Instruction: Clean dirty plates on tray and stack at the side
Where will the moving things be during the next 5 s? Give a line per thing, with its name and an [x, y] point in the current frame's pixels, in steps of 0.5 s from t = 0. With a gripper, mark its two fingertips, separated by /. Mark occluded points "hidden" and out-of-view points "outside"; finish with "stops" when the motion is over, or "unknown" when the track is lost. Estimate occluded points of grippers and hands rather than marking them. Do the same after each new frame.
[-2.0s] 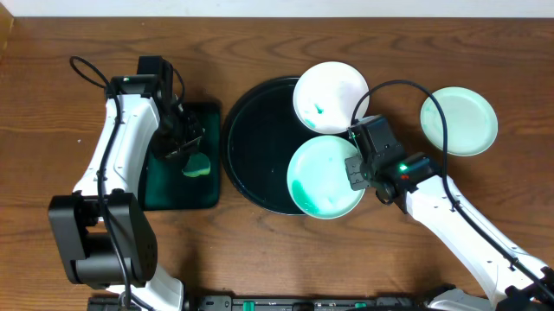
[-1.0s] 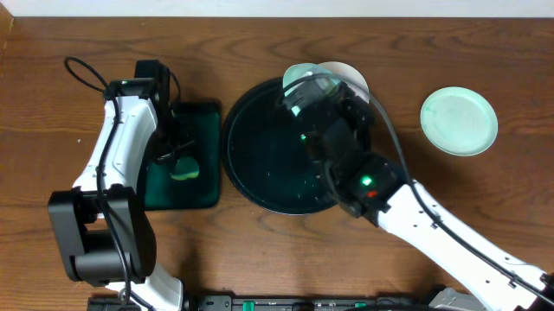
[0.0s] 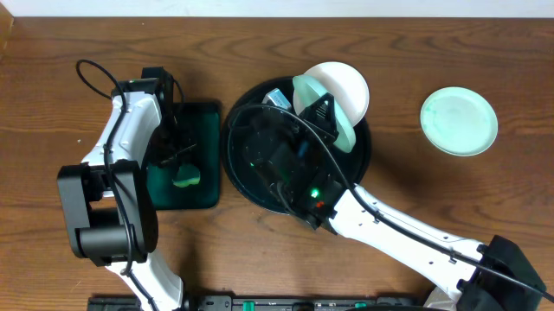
mint green plate: [324, 113] [317, 117] [461, 108] [461, 123] stops
white plate: [331, 98] [331, 98] [331, 98] [331, 98] [331, 98] [331, 98] [325, 98] [305, 124] [285, 149] [290, 148] [292, 147]
green sponge: [184, 168] [184, 168] [184, 168] [184, 168] [184, 168] [184, 168] [184, 168] [184, 167] [183, 166] [206, 157] [252, 155]
robot's left gripper: [182, 162]/[184, 161] [182, 162]/[184, 161] [182, 162]/[184, 161] [182, 162]/[184, 161] [182, 162]/[184, 161] [182, 162]/[184, 161] [182, 162]/[184, 161] [182, 162]/[184, 161] [183, 160]/[184, 159] [191, 144]/[193, 143] [274, 138]/[275, 138]
robot's right gripper: [329, 98]/[329, 98] [358, 102]/[358, 102] [505, 126]/[505, 126] [500, 140]/[502, 141] [439, 96]/[463, 105] [351, 90]/[382, 85] [348, 93]/[355, 92] [342, 110]/[342, 110] [315, 132]/[315, 132] [320, 127]/[320, 127] [322, 133]/[322, 133]

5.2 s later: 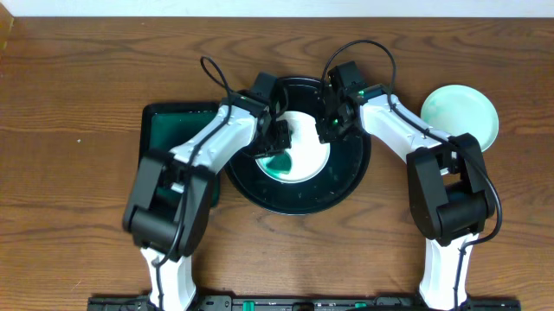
green sponge: [277, 156] [274, 154] [270, 151] [270, 149] [281, 146] [292, 144] [280, 142] [250, 148] [207, 155] [184, 156] [182, 156]
robot's left gripper: [280, 149]/[282, 149] [309, 152]/[311, 151] [267, 151]/[269, 151] [264, 146]/[266, 145] [285, 131]/[287, 131] [306, 144]/[307, 143] [266, 141]/[267, 140] [251, 136]/[253, 136] [196, 146]/[197, 145] [180, 149]/[181, 148] [176, 149]/[177, 148]
robot's right gripper: [323, 134]/[323, 134] [323, 134]/[323, 134] [323, 134]/[323, 134] [322, 135]/[322, 135] [325, 135]/[325, 135] [325, 136]/[325, 136] [325, 136]/[325, 136] [325, 134]/[325, 134] [336, 104]/[336, 104] [326, 131]/[338, 131] [320, 132]/[320, 132]

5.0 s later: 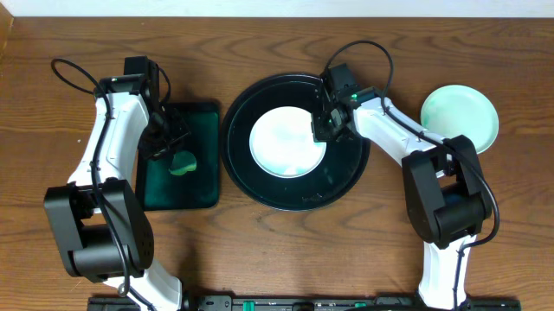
white plate: [287, 142] [293, 127] [307, 116] [317, 105] [320, 101] [324, 104] [328, 104] [328, 98] [338, 93] [364, 91] [440, 105]
robot's left gripper: [176, 149]/[177, 148] [176, 151]/[178, 150] [171, 153]/[173, 152] [159, 168]/[186, 155] stops
robot's right gripper: [320, 132]/[320, 132] [322, 109]/[322, 109] [339, 91]/[339, 91] [341, 85]/[341, 85] [320, 81]/[320, 81] [319, 78]/[319, 78] [324, 78]/[324, 78] [339, 81]/[339, 81] [348, 87]/[348, 87] [409, 87]/[409, 87] [506, 122]/[506, 122]

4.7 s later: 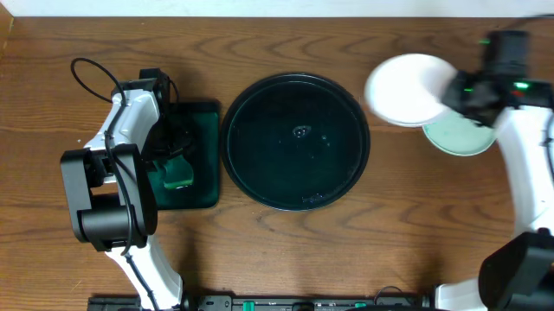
white plate: [413, 90] [459, 116] stops
robot's right gripper: [459, 98]/[459, 98] [507, 135]/[507, 135] [478, 124]/[501, 147] [460, 84]/[494, 101] [399, 124]/[450, 114] [418, 152]/[477, 136] [442, 163]/[510, 146] [418, 176]/[482, 155] [402, 181]/[458, 161] [401, 176]/[454, 162] [393, 183]/[440, 172]

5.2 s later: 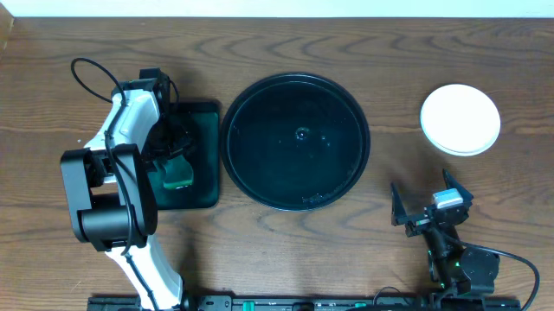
robot's left gripper: [157, 168]/[186, 155] [157, 168]/[186, 155] [157, 168]/[186, 155] [157, 168]/[186, 155] [154, 146]/[181, 133] [125, 67]/[158, 50] [74, 73]/[118, 53] [45, 140]/[95, 120] [87, 183]/[128, 169] [106, 172]/[142, 160] [117, 174]/[151, 162]

